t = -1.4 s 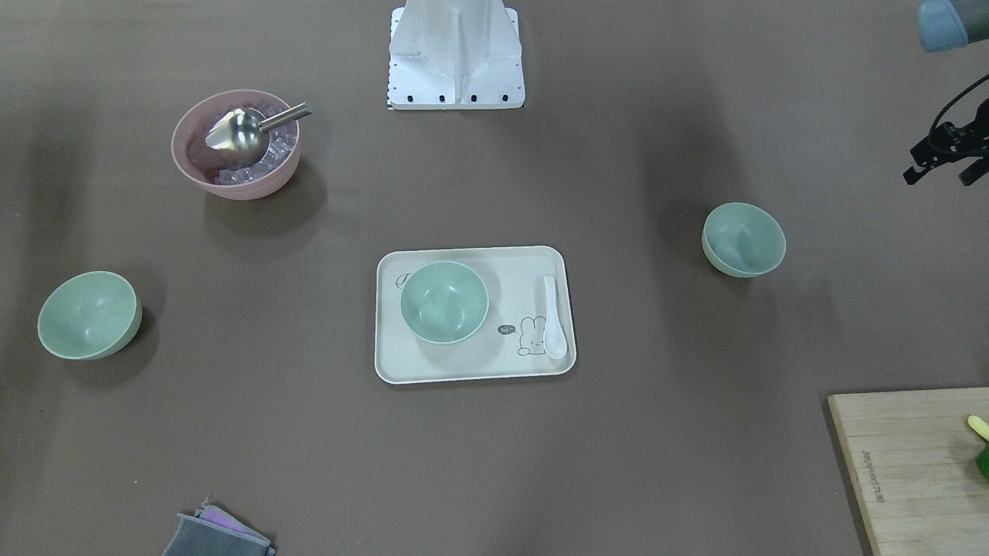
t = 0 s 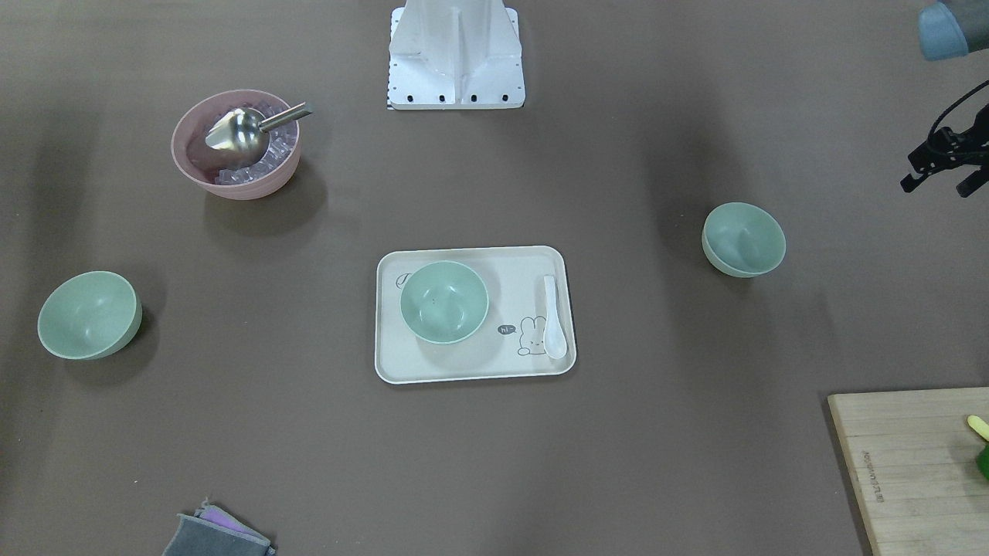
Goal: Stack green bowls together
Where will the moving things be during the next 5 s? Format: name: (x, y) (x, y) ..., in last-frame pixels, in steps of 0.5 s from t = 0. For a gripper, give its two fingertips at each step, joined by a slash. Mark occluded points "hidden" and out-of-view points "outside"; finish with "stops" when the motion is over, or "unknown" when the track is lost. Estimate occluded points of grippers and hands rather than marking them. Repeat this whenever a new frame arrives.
green bowl: (90, 315) (90, 315) (90, 315) (90, 315) (90, 315) (90, 315) (103, 319) (117, 324) (140, 327) (226, 319) (299, 309)
robot's left gripper: (957, 194)/(905, 189) (946, 189)/(896, 181) (925, 190)/(878, 182) (884, 203)/(837, 196) (857, 204)/(811, 198) (843, 207)/(799, 202) (837, 207)/(793, 202) (832, 209)/(787, 205) (807, 220)/(763, 216) (796, 236)/(757, 234) (778, 244)/(763, 244)
robot's right gripper: outside outside outside (36, 305)/outside (77, 320)/(15, 338) (73, 330)/(16, 347) (70, 334)/(41, 343) (67, 331)/(64, 332) (100, 343)/(97, 344) (191, 334)/(188, 334) (273, 312)/(270, 312)

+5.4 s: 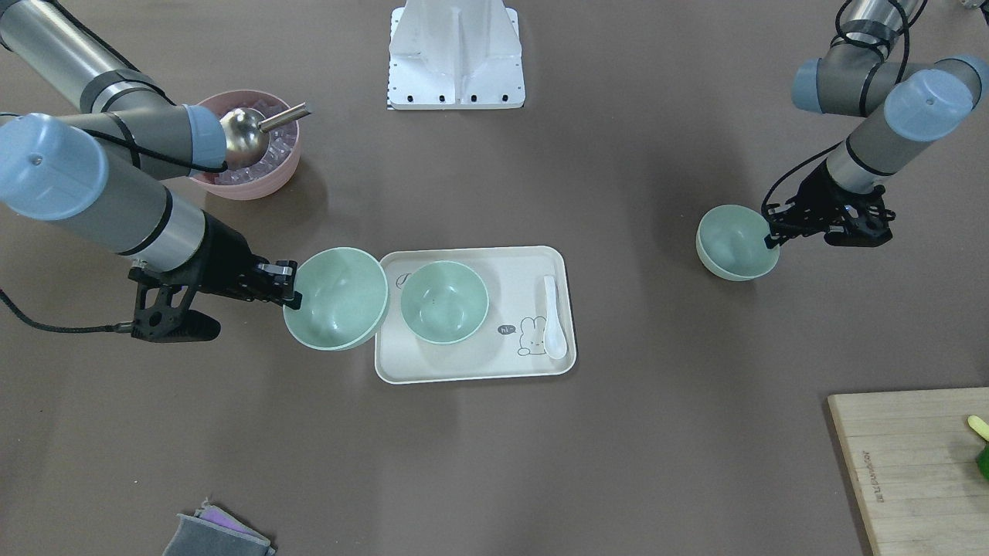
green bowl: (335, 298) (382, 294) (428, 290) (432, 292) (435, 294) stops
green bowl: (737, 242) (676, 242) (615, 242) (578, 243) (541, 243) (503, 244) (468, 257) (442, 273) (442, 293) stops
robot's left gripper: (765, 244)/(763, 244) (719, 245)/(718, 245) (648, 249)/(646, 249) (594, 249)/(592, 249) (576, 248)/(574, 248) (543, 246)/(540, 246) (499, 251)/(497, 251) (483, 264)/(481, 265) (497, 265)/(463, 270) (580, 232)/(525, 235) (753, 228)/(690, 220)
robot's right gripper: (320, 298)/(318, 298) (375, 292)/(372, 292) (391, 291)/(388, 291) (398, 286)/(395, 286) (406, 289)/(388, 288) (339, 312)/(283, 312) (242, 326)/(185, 331) (224, 326)/(167, 331) (221, 325)/(164, 330) (191, 328)/(133, 335) (102, 340)/(39, 354)

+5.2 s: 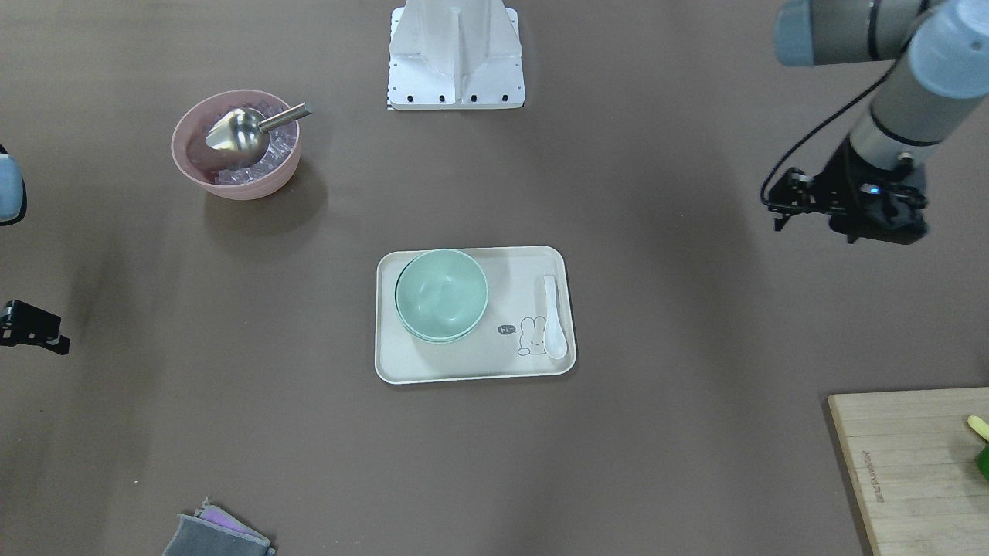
robot's left gripper: (844, 239)/(778, 227) outside/(941, 226) outside outside outside outside outside outside outside outside outside
robot's right gripper: (67, 348)/(2, 364) (7, 361)/outside outside outside outside outside outside outside (21, 359)/outside (34, 362)/outside (44, 361)/outside

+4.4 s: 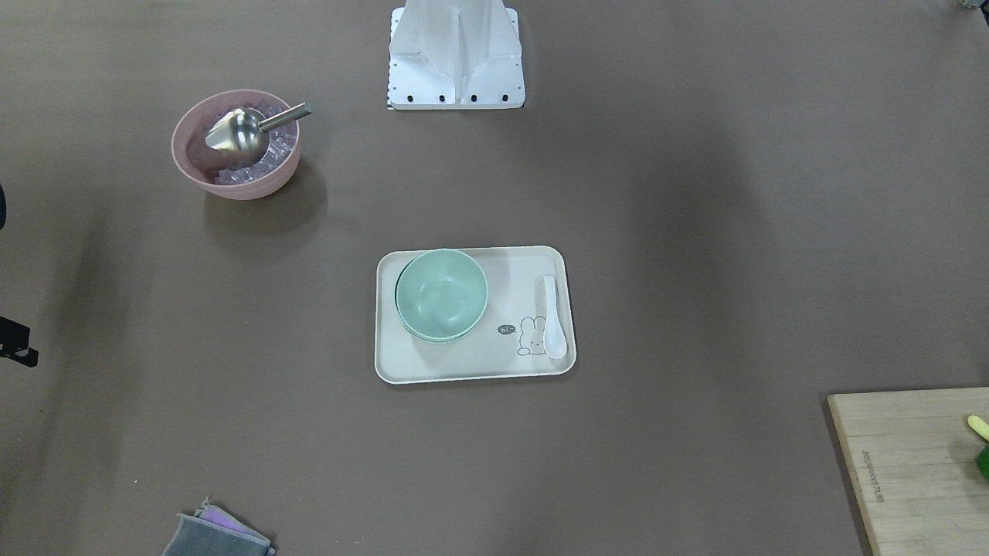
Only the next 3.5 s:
robot's left gripper: outside outside outside outside outside/(966, 232) outside/(956, 232) outside/(947, 232) outside/(942, 233)
robot's right gripper: (34, 361)/outside (40, 361)/outside (51, 363)/outside (52, 368)/outside (62, 365)/outside (76, 359)/(7, 382) stops

